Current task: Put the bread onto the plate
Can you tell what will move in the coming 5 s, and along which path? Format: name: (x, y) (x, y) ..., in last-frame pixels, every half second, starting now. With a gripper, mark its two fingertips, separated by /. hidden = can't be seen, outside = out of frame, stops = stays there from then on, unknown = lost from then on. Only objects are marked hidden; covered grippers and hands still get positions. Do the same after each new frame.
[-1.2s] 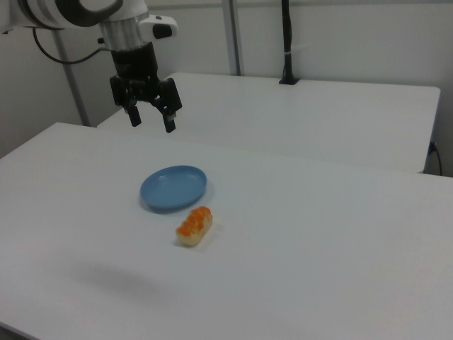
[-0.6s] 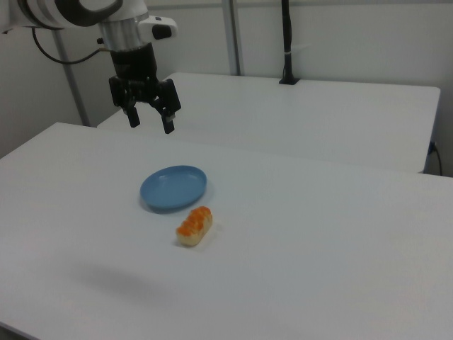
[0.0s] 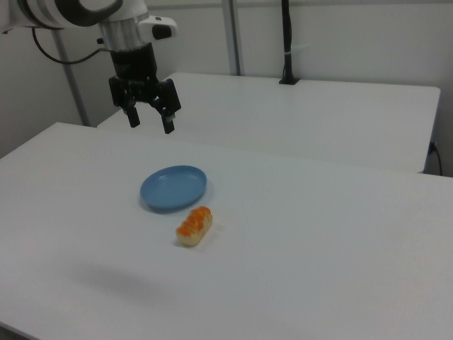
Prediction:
gripper: (170, 131)/(139, 126) (170, 131)/(139, 126) (170, 131)/(139, 126) (170, 131)/(139, 126) (170, 131)/(139, 126) (169, 131)/(138, 126) (169, 133)/(137, 127) (176, 143)/(143, 138) (196, 177)/(165, 172) (206, 218)/(177, 213) (208, 229)/(179, 224)

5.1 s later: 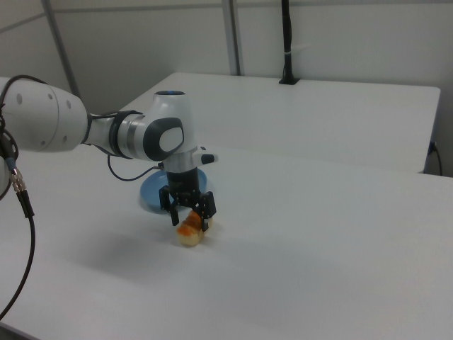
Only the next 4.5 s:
orange-topped bread: (194, 226) (196, 211) (198, 195) (198, 182) (187, 180) (176, 177) (175, 179) stops
gripper: (206, 230)/(179, 225) (198, 230)/(186, 227) (200, 224)/(192, 222) (202, 183)/(194, 182) (190, 170)/(183, 169) (180, 180)/(172, 179) (182, 187)/(164, 185) (183, 164)/(158, 160) (169, 140)/(143, 137) (160, 129)/(130, 125)

